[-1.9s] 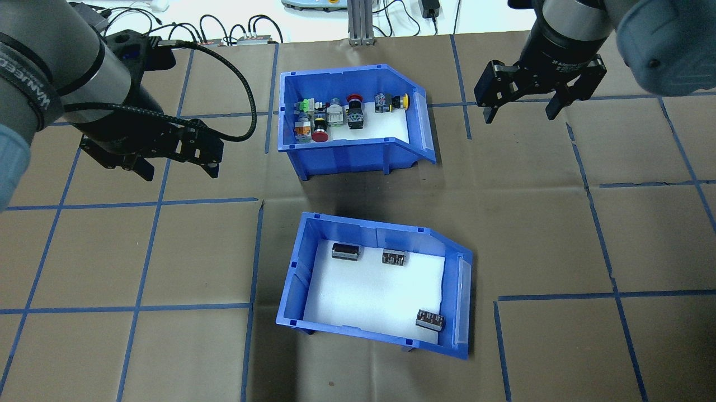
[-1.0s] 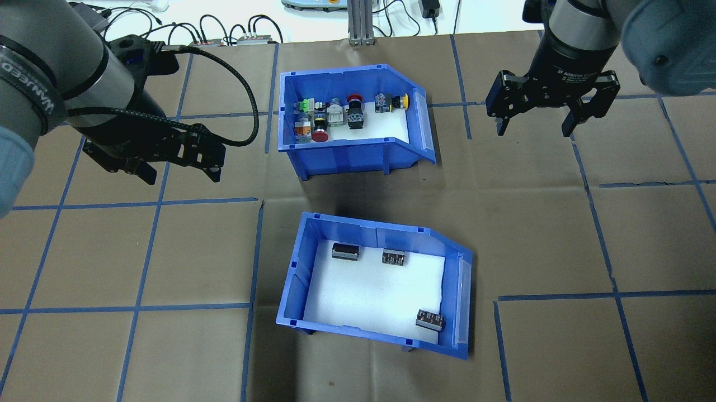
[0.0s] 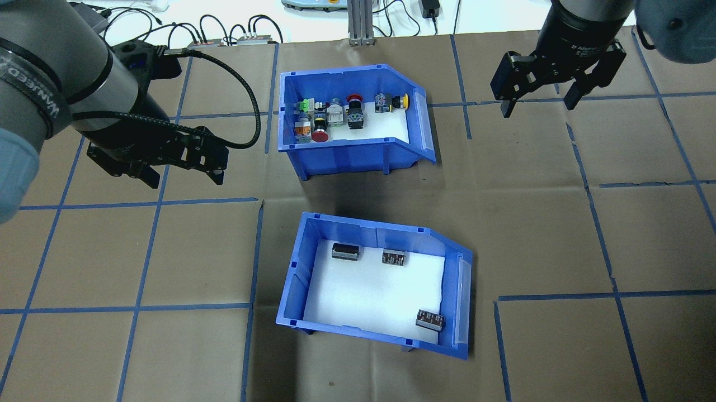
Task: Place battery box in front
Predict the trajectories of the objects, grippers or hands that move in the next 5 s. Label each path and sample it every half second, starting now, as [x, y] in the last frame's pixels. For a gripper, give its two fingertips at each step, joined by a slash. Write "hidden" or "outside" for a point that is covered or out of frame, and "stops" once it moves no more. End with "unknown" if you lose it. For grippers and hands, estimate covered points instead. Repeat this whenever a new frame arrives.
blue bin with black batteries: [376, 285] [376, 285] [376, 285] [376, 285] [376, 285] [376, 285] [376, 285] [376, 285] [379, 288] [381, 288] [322, 228]
blue bin with colored push buttons: [355, 121] [355, 121] [355, 121] [355, 121] [355, 121] [355, 121] [356, 117] [364, 105] [413, 79] [478, 79] [520, 95]
robot's left gripper: [161, 183]/[220, 180] [210, 223]/[264, 199] [267, 289]/[301, 242] [316, 315]/[330, 262] [331, 336]/[338, 283] [336, 340]/[343, 287] [337, 350]/[346, 299] [338, 356]/[343, 325] [349, 347]/[349, 345] [353, 338]/[353, 338] [293, 271]/[293, 271]
robot's right gripper: [505, 114]/[565, 107] [457, 112]/[507, 94] [392, 117]/[425, 85] [349, 133]/[363, 96] [342, 143]/[348, 107] [340, 153]/[341, 140] [348, 142]/[349, 141] [357, 132]/[357, 131] [403, 107]/[404, 106] [467, 105]/[467, 104] [517, 125]/[517, 124]

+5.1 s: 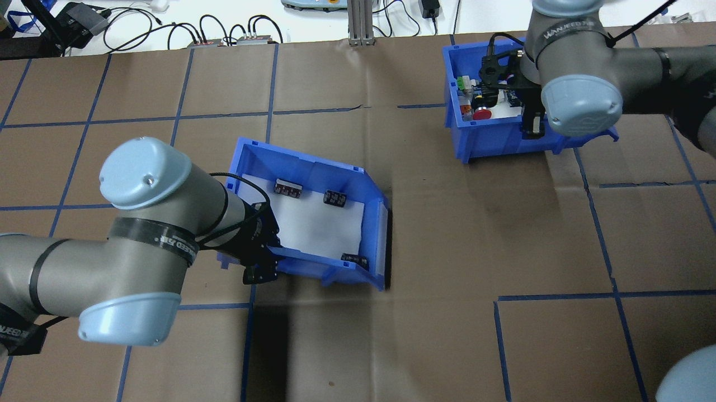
blue bin with black batteries: [309, 214] [299, 160] [325, 130] [353, 104] [368, 108] [382, 121] [373, 131] stops
blue bin with colored push buttons: [528, 98] [534, 116] [535, 134] [535, 164] [541, 175] [564, 178] [565, 193] [549, 215] [518, 225] [493, 227] [464, 226]
robot's left gripper: [283, 258]/[283, 258] [280, 203]/[280, 203] [311, 165]/[311, 165] [339, 138]/[339, 138] [353, 139]/[353, 139] [365, 157]/[363, 138] [358, 157]/[353, 127] [318, 159]/[320, 121] [216, 178]/[251, 140] [133, 166]/[196, 153] [127, 150]/[191, 150]
robot's right gripper: [525, 131]/[525, 130] [542, 154]/[541, 152] [545, 170]/[545, 169] [551, 208]/[551, 206] [561, 218]/[561, 216] [584, 220]/[584, 219] [585, 236]/[585, 235] [569, 265]/[569, 264] [531, 276]/[531, 275] [506, 282]/[506, 281] [464, 276]/[464, 274]

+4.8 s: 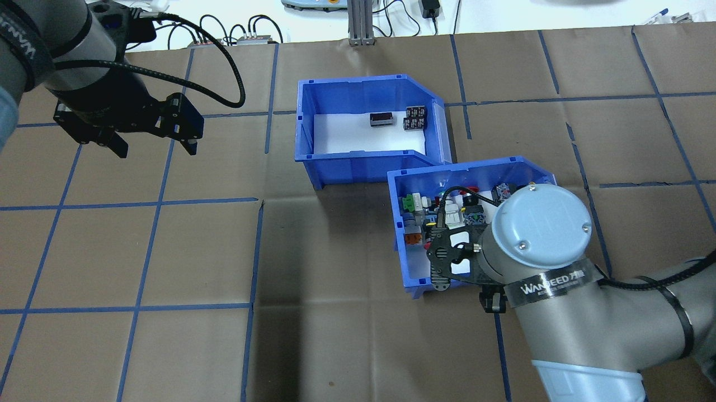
blue bin with colored push buttons: [478, 226] [437, 226] [412, 235] [405, 245] [404, 258] stops
robot's left gripper: [129, 152]/[192, 150] [120, 152]/[186, 152] [123, 164]/[189, 165] [125, 169]/[190, 169] [122, 169]/[187, 170] [118, 168]/[184, 169] [116, 168]/[183, 169] [116, 168]/[182, 169] [117, 164]/[183, 164] [121, 160]/[186, 160] [129, 161]/[192, 161]
robot's right gripper: [482, 278]/[482, 277] [430, 276]/[430, 275] [409, 286]/[409, 284] [398, 296]/[399, 292] [391, 330]/[398, 283] [387, 325]/[397, 274] [406, 302]/[421, 247] [463, 235]/[490, 189] [510, 185]/[558, 159] [501, 149]/[560, 145] [503, 140]/[562, 138]

